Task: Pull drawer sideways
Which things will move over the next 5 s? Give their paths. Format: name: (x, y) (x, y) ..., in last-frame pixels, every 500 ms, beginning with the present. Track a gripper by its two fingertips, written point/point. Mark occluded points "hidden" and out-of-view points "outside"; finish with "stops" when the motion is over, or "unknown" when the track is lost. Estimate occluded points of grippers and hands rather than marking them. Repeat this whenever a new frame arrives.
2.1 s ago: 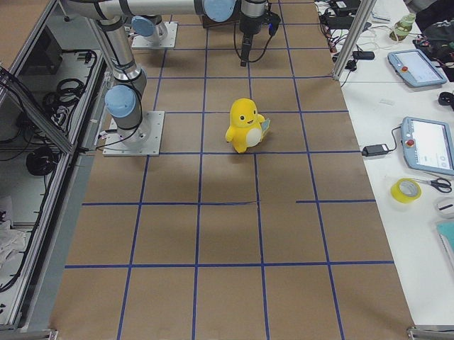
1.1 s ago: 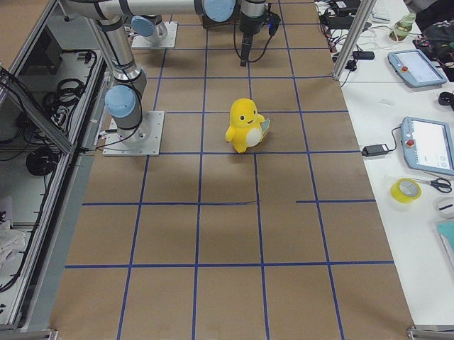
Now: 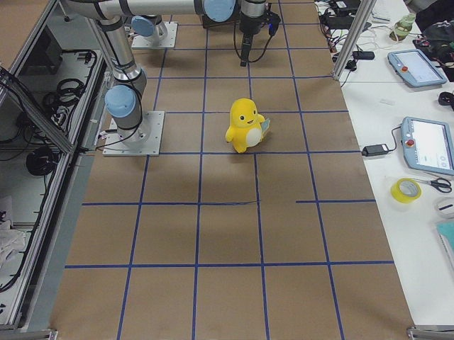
robot's left gripper: outside/(237, 2) outside/(237, 1) outside/(237, 1) outside/(237, 2) outside/(238, 2) outside/(238, 2) outside/(240, 3) outside/(241, 4) (241, 1)/(241, 5) (242, 4)/(241, 8) (244, 5)/(243, 9)

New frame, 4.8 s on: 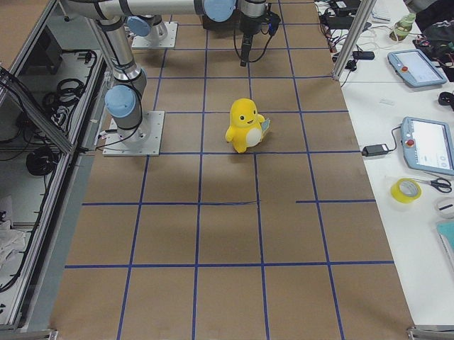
robot's left gripper: (244, 5)/(243, 9) (245, 5)/(244, 9) (244, 7)/(244, 10) (245, 8)/(244, 12) (246, 7)/(246, 11) (247, 8)/(246, 12) (247, 7)/(247, 11) (250, 0)/(248, 14) outside/(253, 10) outside outside

